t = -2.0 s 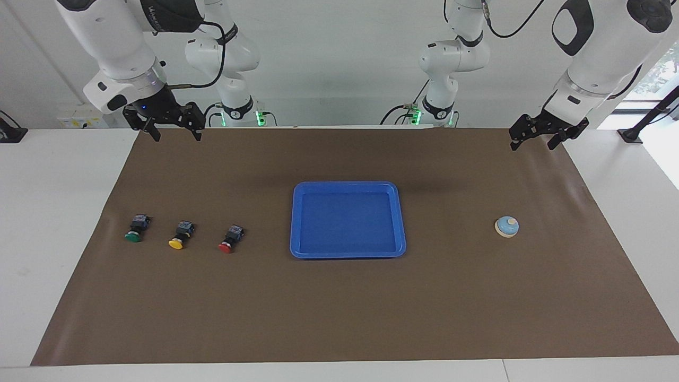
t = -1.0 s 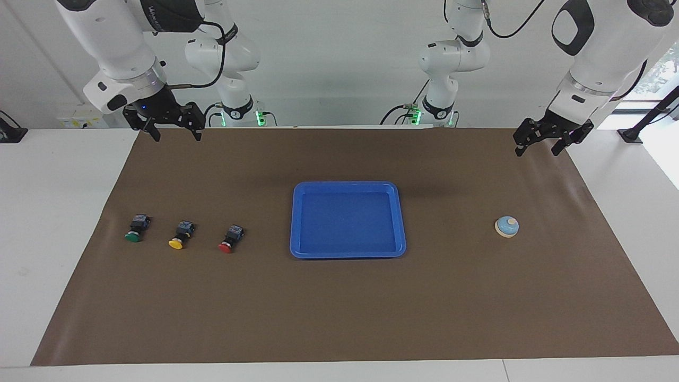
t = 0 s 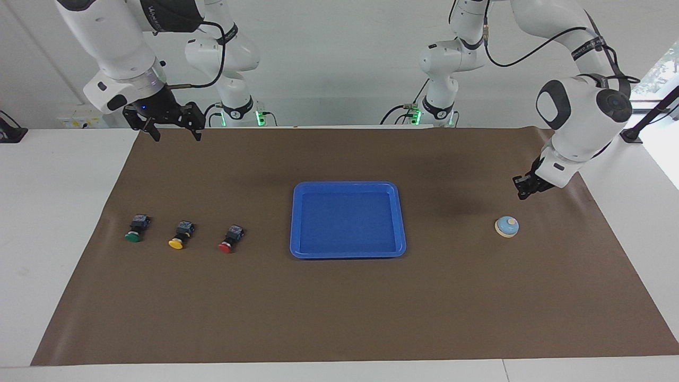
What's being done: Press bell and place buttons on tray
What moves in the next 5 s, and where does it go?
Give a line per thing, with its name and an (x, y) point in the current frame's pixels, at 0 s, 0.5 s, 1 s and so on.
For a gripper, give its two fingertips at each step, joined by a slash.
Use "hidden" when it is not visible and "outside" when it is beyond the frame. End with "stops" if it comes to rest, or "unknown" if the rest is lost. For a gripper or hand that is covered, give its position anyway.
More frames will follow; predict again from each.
robot's left gripper: (526, 195)/(526, 195) (523, 205)/(523, 205) (516, 214)/(516, 214) (515, 221)/(515, 221) (517, 219)/(517, 219) (521, 199)/(521, 199) (521, 171)/(523, 170) (520, 163)/(524, 163) (519, 159)/(524, 158) (509, 149)/(531, 146) (509, 143)/(542, 138)

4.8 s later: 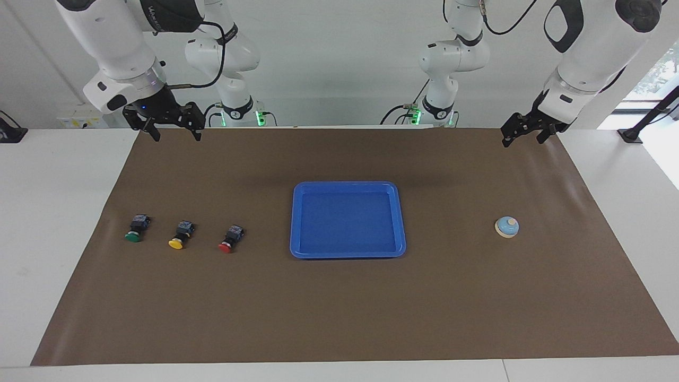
robot's right gripper: (159, 137)/(197, 137) (159, 137)/(197, 137) (159, 137)/(197, 137) (159, 137)/(197, 137) (159, 137)/(197, 137) (160, 136)/(198, 136) (164, 142)/(202, 142) (187, 192)/(218, 197) (219, 223)/(245, 231) (221, 231)/(245, 237) (228, 233)/(239, 237)

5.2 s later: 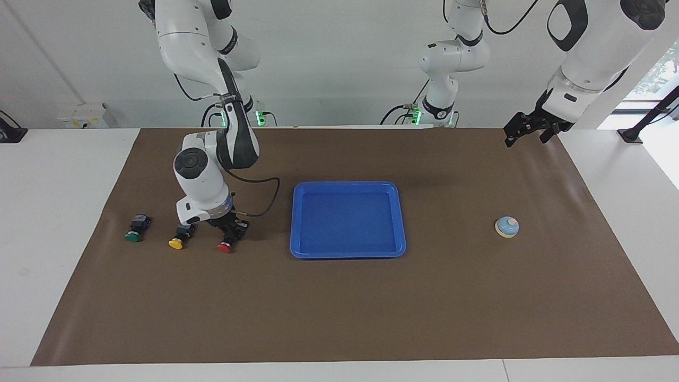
red push button: (230, 239) (300, 213) (319, 210) (314, 215) stops
yellow push button: (181, 236) (181, 236) (181, 236) (181, 236) (181, 236) (181, 236) (181, 236) (181, 236) (188, 234) (234, 222) (318, 203)
robot's right gripper: (229, 230)/(241, 234) (295, 208)/(308, 209) (312, 207)/(325, 207) (308, 211)/(320, 211) (293, 209)/(320, 210) (220, 209)/(249, 216) (161, 218)/(189, 225) (165, 231)/(192, 237) (180, 233)/(192, 235) (228, 219)/(242, 221) (327, 201)/(340, 201)

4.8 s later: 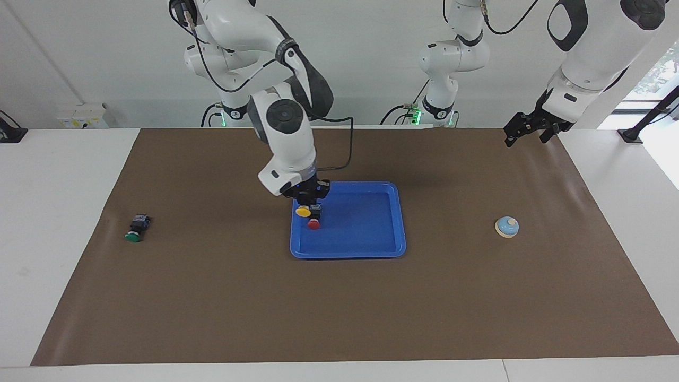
yellow push button: (304, 204) (333, 203) (339, 207) stops
green push button: (137, 228) (137, 228) (137, 228) (137, 228) (137, 228) (137, 228) (137, 228) (137, 228) (157, 222) (260, 201) (344, 182)
robot's right gripper: (297, 202)/(311, 203) (343, 208)/(356, 207) (338, 210)/(351, 209) (307, 203)/(335, 208) (180, 209)/(211, 215) (125, 214)/(155, 219) (123, 220)/(152, 224) (129, 223)/(147, 225) (146, 217)/(160, 217) (256, 193)/(270, 195) (344, 178)/(356, 178)

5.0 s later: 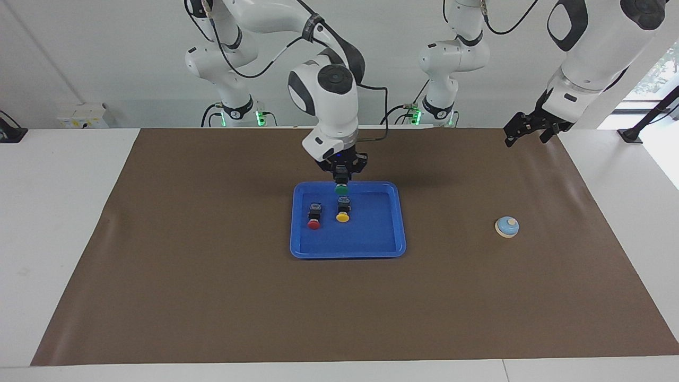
green push button: (342, 181) (369, 191) (371, 208) stops
robot's left gripper: (512, 143)/(544, 138) (512, 143)/(544, 138) (512, 143)/(544, 138) (512, 143)/(544, 138) (512, 143)/(544, 138) (512, 143)/(544, 138) (512, 143)/(544, 138) (512, 143)/(544, 139) (537, 151)/(541, 150) (526, 187)/(527, 187) (519, 209)/(519, 209)
robot's right gripper: (338, 177)/(351, 178) (367, 198)/(379, 199) (367, 206)/(379, 206) (349, 201)/(377, 204) (251, 192)/(284, 197) (180, 170)/(215, 170) (164, 142)/(201, 141) (154, 143)/(192, 143) stops

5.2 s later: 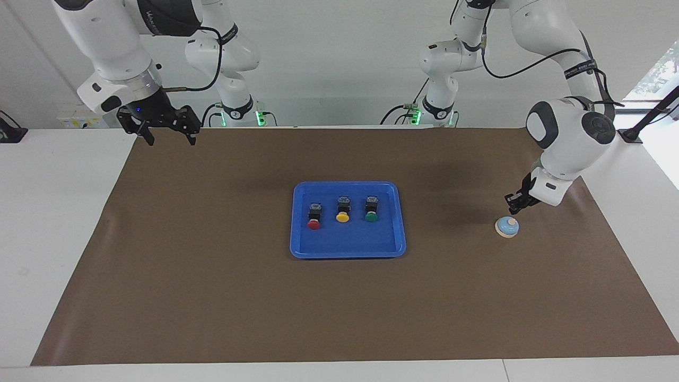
robot's left gripper: (517, 211)/(517, 211) (516, 217)/(516, 217) (514, 220)/(514, 220) (515, 221)/(515, 221) (519, 216)/(519, 216) (529, 199)/(530, 199) (523, 177)/(544, 172) (516, 154)/(545, 146) (516, 150)/(545, 143) (512, 151)/(542, 143) (507, 151)/(537, 144)

